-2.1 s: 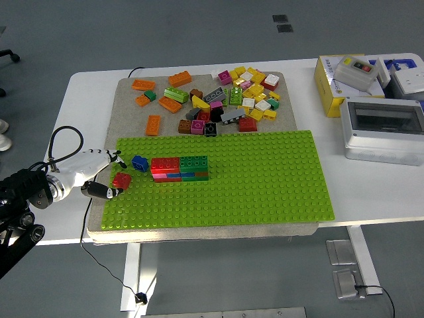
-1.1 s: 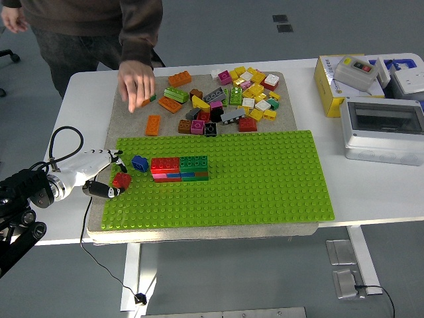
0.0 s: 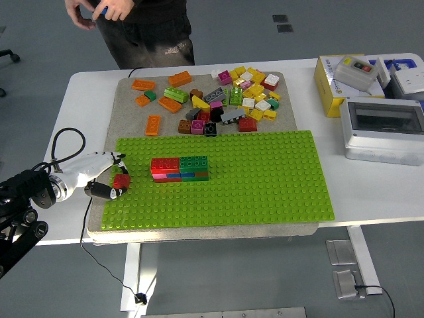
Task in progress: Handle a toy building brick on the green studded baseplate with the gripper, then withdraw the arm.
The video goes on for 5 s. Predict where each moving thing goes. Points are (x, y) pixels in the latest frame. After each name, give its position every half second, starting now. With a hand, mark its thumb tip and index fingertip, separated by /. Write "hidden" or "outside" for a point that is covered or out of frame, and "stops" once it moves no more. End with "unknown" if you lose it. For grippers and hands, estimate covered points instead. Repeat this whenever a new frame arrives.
small red brick: (121, 182) (120, 178) (121, 156) (156, 135) (192, 147) (199, 153) (199, 156) stops
small brown brick: (196, 95) (196, 95) (196, 95) (196, 95) (196, 95) (196, 95) (196, 95) (196, 95) (185, 92) (170, 86) hidden
robot hand: (127, 189)/(127, 174) (124, 185)/(125, 170) (125, 163)/(126, 148) (160, 142)/(161, 126) (196, 155)/(197, 138) (203, 161)/(205, 145) (203, 164)/(205, 149) stops
human hand on the left: (94, 10)/(95, 26) (83, 2)/(80, 7) (72, 2)/(72, 11) (79, 3)/(79, 14) (98, 7)/(94, 12) (104, 9)/(102, 14) (101, 12)/(99, 18) (95, 18)/(94, 25) (92, 19)/(91, 27) (102, 14)/(99, 20) (100, 10)/(98, 14)
human hand on the right: (101, 5)/(93, 19) (81, 1)/(86, 5) (68, 3)/(73, 11) (81, 27)/(85, 36) (121, 131)/(129, 145) (128, 148)/(134, 158) (145, 114)/(151, 123) (179, 75)/(182, 81) (177, 85)/(181, 90) (142, 118)/(149, 127) (106, 124)/(110, 135)

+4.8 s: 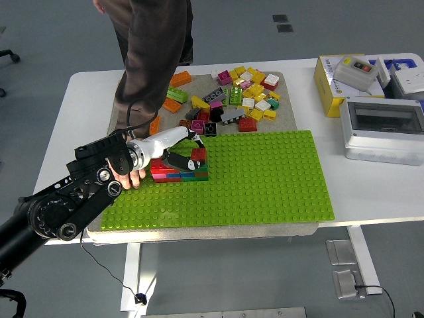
human hand on the left: (105, 9)/(103, 13) (91, 10)/(89, 15) outside (5, 46)/(1, 55) outside outside outside outside outside outside outside
human hand on the right: (115, 177)/(127, 189) (92, 44)/(86, 53) (108, 21)/(115, 26) outside outside outside outside outside outside outside outside

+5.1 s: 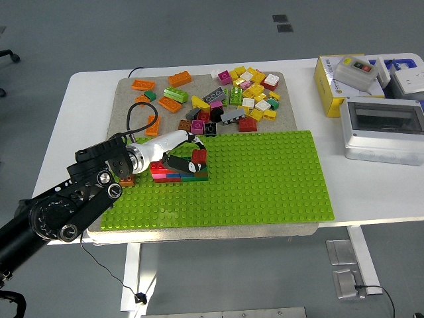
robot hand: (206, 166)/(205, 149) (207, 166)/(207, 150) (209, 167)/(209, 151) (212, 158)/(211, 141) (203, 164)/(200, 148) (198, 168)/(195, 150) (200, 168)/(196, 151) (202, 171)/(197, 154) (203, 174)/(199, 156) stops

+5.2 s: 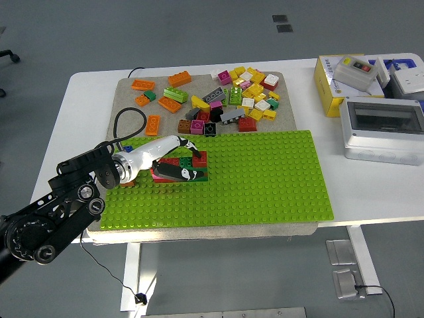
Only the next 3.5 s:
robot hand: (205, 174)/(201, 158) (203, 168)/(199, 152) (192, 147)/(187, 129) (143, 128)/(142, 110) (115, 142)/(115, 129) (106, 160)/(106, 147) (113, 176)/(113, 158) (124, 182)/(122, 161)

